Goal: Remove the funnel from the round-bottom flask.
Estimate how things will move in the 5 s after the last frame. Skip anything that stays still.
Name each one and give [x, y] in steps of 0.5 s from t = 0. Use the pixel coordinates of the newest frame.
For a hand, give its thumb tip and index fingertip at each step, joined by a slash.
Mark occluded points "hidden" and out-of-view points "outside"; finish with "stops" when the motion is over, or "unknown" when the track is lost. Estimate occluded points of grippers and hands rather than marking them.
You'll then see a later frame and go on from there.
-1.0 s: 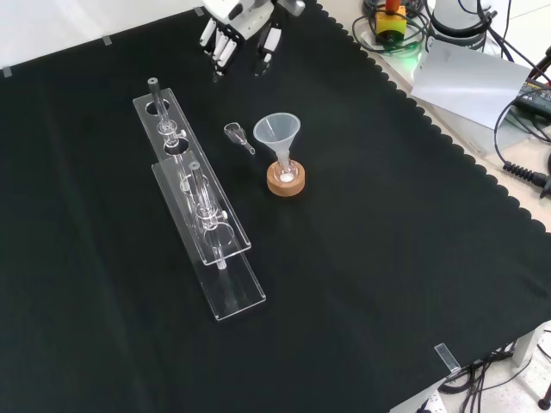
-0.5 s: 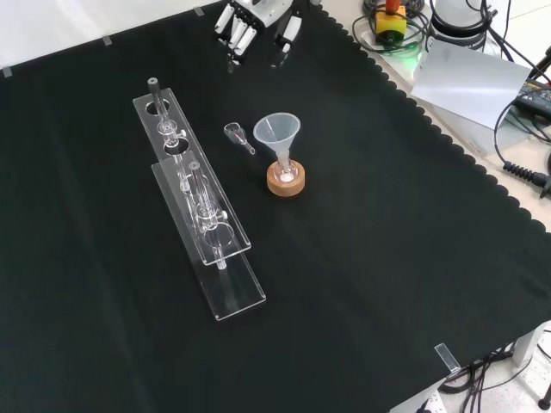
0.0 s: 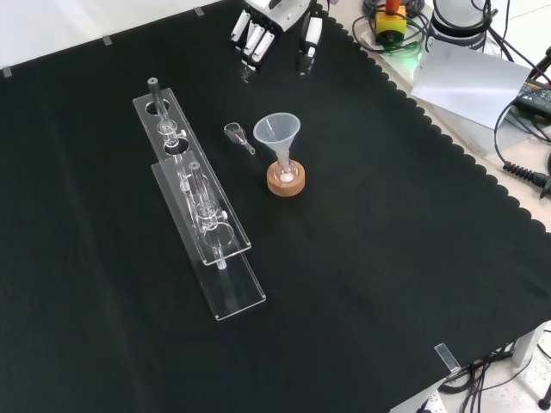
translucent plastic funnel: [278, 136] [278, 136] [278, 136] [278, 136] [278, 136] [278, 136] [278, 136] [276, 136] [278, 134] [282, 131] [283, 119]
white five-fingered robot hand: [303, 74]/[246, 81] [324, 88]/[250, 102] [330, 102]/[257, 122] [323, 109]/[253, 130] [316, 116]/[249, 138] [310, 123]/[245, 146] [308, 128]/[244, 151] [306, 131]/[245, 155] [307, 131]/[250, 153] [311, 127]/[253, 150] [312, 115]/[253, 138]

